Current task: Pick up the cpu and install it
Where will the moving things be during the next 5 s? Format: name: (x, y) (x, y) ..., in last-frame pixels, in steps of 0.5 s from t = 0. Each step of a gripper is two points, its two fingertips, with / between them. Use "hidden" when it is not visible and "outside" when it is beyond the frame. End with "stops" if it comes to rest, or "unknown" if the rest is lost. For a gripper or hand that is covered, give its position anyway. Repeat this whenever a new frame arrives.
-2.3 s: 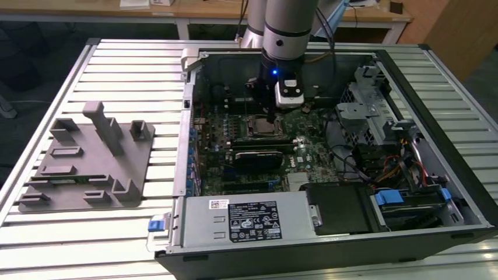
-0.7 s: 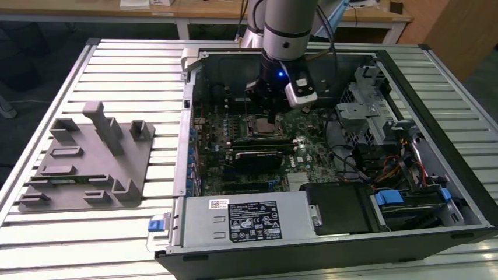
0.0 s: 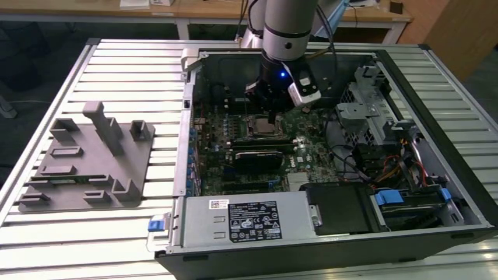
gripper: (270, 121)/(270, 121) (269, 121)/(269, 121) (267, 122)/(267, 122) (264, 123)/(264, 123) (261, 124)/(261, 124) (259, 125)/(258, 125) (257, 126)/(256, 126) (255, 127)/(254, 127) stops

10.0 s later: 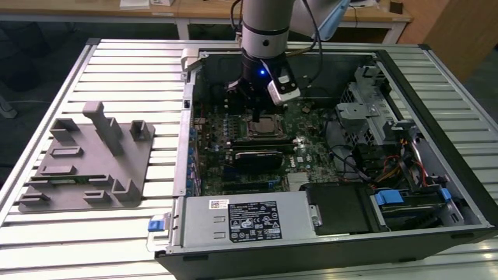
gripper: (255, 120)/(255, 120) (256, 120)/(256, 119) (262, 119)/(262, 119) (266, 119)/(266, 119) (266, 118)/(266, 118) (266, 118)/(266, 118) (266, 118)/(266, 118) (266, 118)/(266, 118) (266, 118)/(266, 118) (264, 118)/(264, 118) (257, 118)/(257, 118)

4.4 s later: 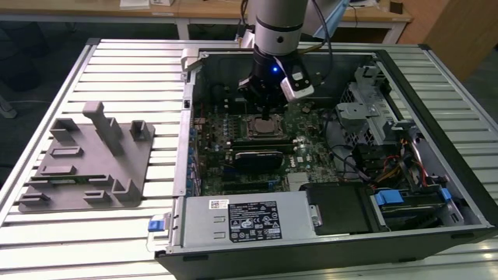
gripper: (265, 118)/(265, 118) (259, 118)/(258, 118) (251, 118)/(251, 118) (247, 118)/(247, 118) (245, 118)/(245, 118) (245, 116)/(245, 116) (245, 114)/(245, 114) (245, 114)/(245, 114) (243, 113)/(243, 113) (241, 111)/(241, 111) (241, 107)/(241, 107)

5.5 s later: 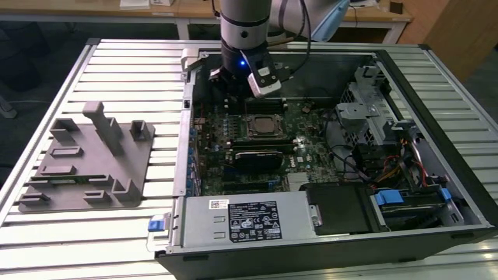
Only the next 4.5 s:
thin metal socket lever: (245, 106) (245, 106) (245, 106) (245, 106) (245, 106) (246, 106) (251, 107) (261, 109) stops
gripper: (240, 106)/(240, 106) (239, 103)/(239, 103) (239, 100)/(238, 100) (238, 98)/(238, 98) (238, 98)/(238, 98) (240, 98)/(240, 98) (245, 98)/(245, 98) (249, 98)/(249, 98) stops

